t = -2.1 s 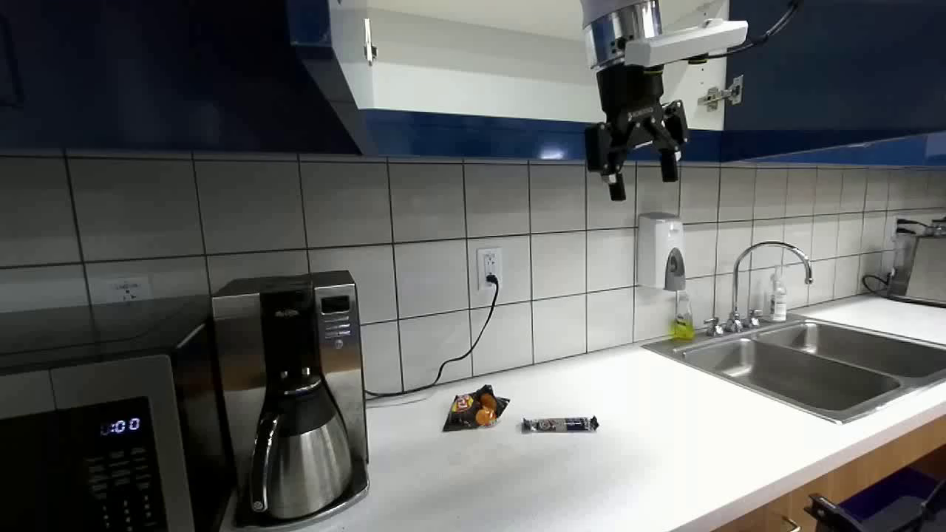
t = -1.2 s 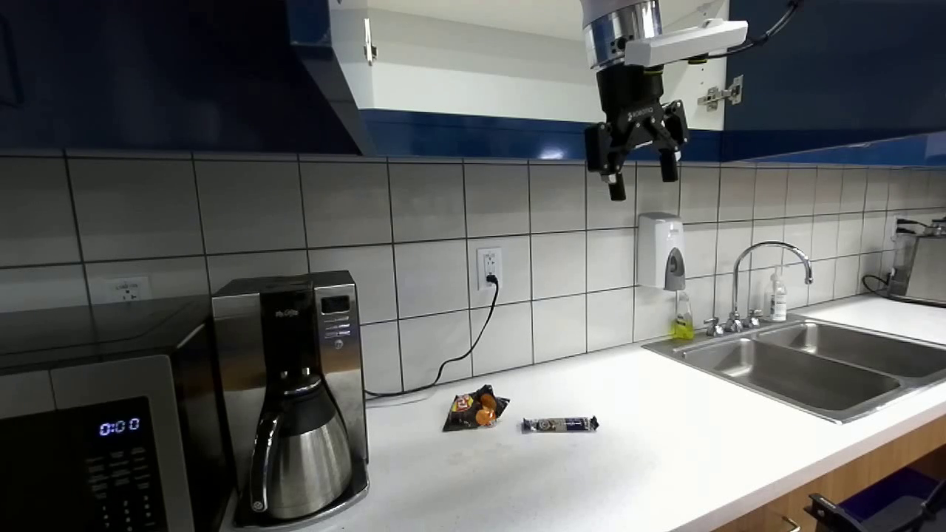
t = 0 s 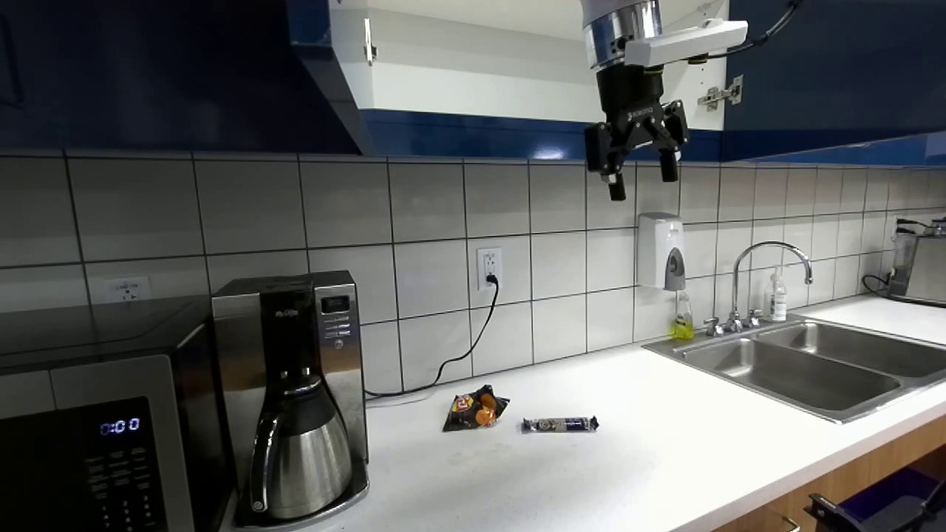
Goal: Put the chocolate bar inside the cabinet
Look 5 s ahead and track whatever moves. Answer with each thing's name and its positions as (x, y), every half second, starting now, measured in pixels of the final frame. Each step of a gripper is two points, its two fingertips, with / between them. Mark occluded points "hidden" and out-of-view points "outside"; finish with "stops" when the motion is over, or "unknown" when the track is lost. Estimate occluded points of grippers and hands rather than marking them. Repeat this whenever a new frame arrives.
gripper: (666, 181)/(621, 199) (666, 181)/(621, 199) (666, 181)/(621, 199) (666, 181)/(621, 199) (666, 181)/(621, 199) (666, 181)/(621, 199) (666, 181)/(621, 199) (666, 181)/(621, 199) (668, 211)/(624, 229) (672, 250)/(629, 268) (688, 295)/(643, 313)

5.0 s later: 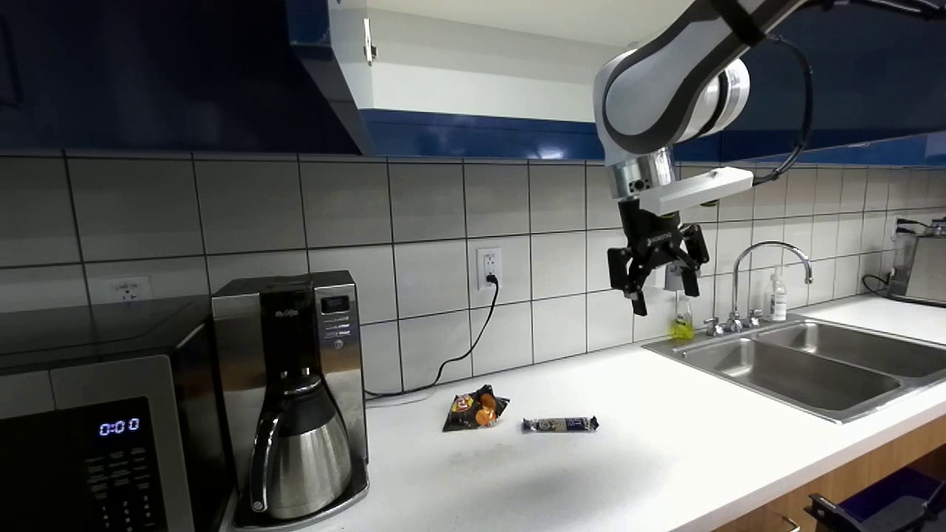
gripper: (688, 295)/(643, 313) (692, 331)/(647, 350) (674, 351)/(630, 370) (648, 357)/(608, 375) (624, 362)/(585, 379) (601, 369)/(565, 386) (593, 376)/(558, 394) (588, 380)/(555, 398) (582, 385)/(553, 404) (582, 389)/(559, 408) (575, 391)/(557, 411)

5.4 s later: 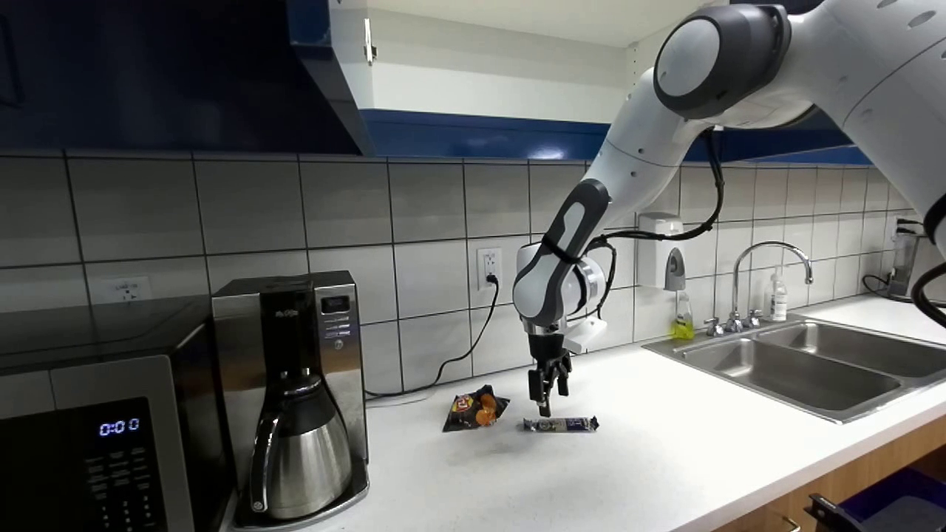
gripper: (562, 395)/(547, 415) (563, 399)/(553, 419) (565, 400)/(556, 420) (565, 407)/(557, 427) (565, 413)/(559, 434) (566, 415)/(560, 436) (565, 417)/(560, 438) (563, 424)/(561, 433) (562, 423)/(560, 431) (557, 419)/(554, 428) (556, 409)/(549, 416)

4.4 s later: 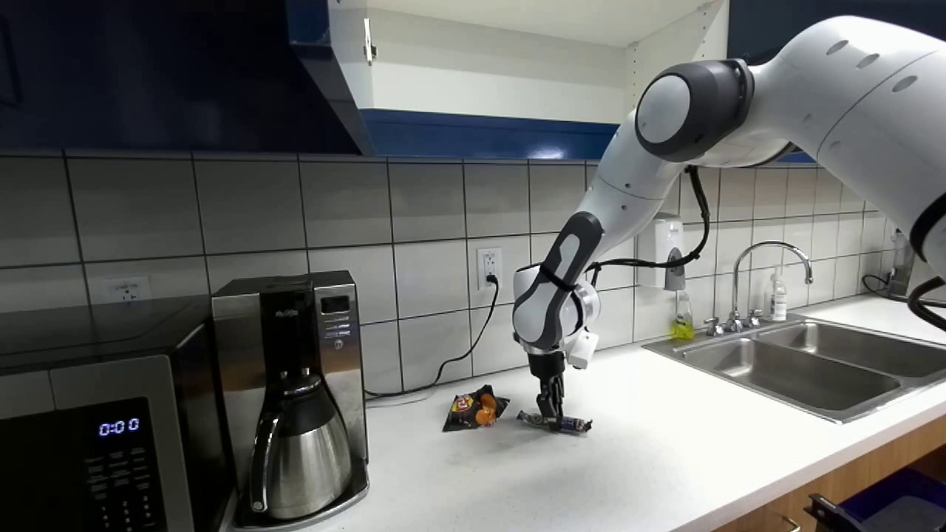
chocolate bar in blue and silver wrapper: (556, 421) (552, 412) (551, 401) (554, 393) (564, 390) (584, 391) (610, 395) (631, 390) (638, 366) (645, 338) (655, 292)
gripper: (558, 421)/(556, 429) (556, 411)/(550, 419) (553, 403)/(544, 409) (558, 393)/(548, 400) (569, 390)/(559, 396) (590, 391)/(579, 398) (615, 396)/(604, 403) (638, 394)/(627, 402) (644, 374)/(633, 381) (650, 341)/(638, 348) (660, 295)/(649, 301)

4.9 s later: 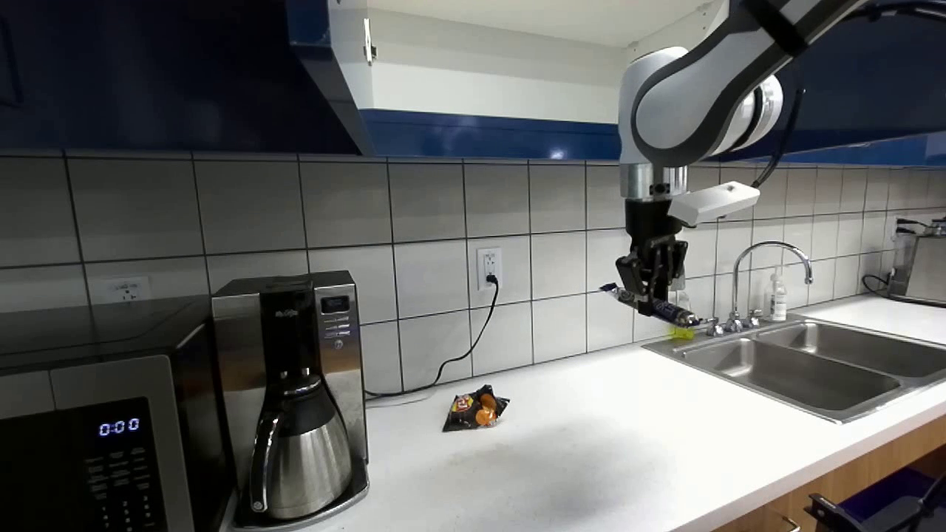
chocolate bar in blue and silver wrapper: (653, 306) (659, 253) (674, 197) (682, 149) (669, 105) (639, 90) (606, 86) (583, 84) (566, 84) (552, 90) (538, 95)
gripper: (658, 308)/(646, 314) (665, 255)/(653, 262) (678, 199)/(665, 205) (685, 149)/(671, 154) (673, 105)/(658, 109) (645, 81)/(630, 85) (608, 87)/(593, 90) (586, 84)/(571, 87) (571, 86)/(556, 89) (555, 92)/(540, 95) (543, 98)/(528, 101)

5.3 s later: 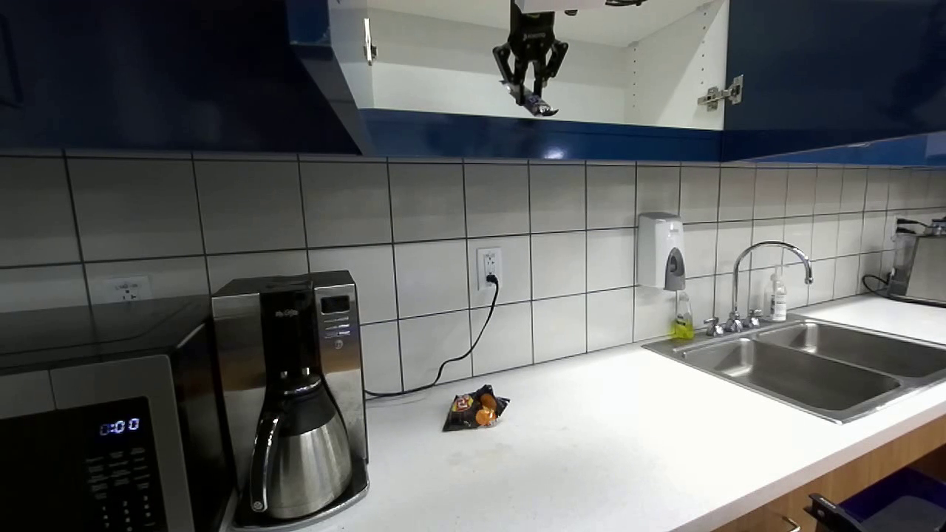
chocolate bar in blue and silver wrapper: (529, 99) (516, 105) (511, 110) stops
gripper: (536, 101)/(521, 104) (522, 106)/(508, 108) (515, 114)/(501, 116) (525, 114)/(492, 119) (531, 110)/(492, 116) (534, 100)/(495, 105) (545, 90)/(504, 94) (566, 80)/(523, 83) (609, 67)/(561, 71) (648, 86)/(598, 93) (685, 126)/(636, 137)

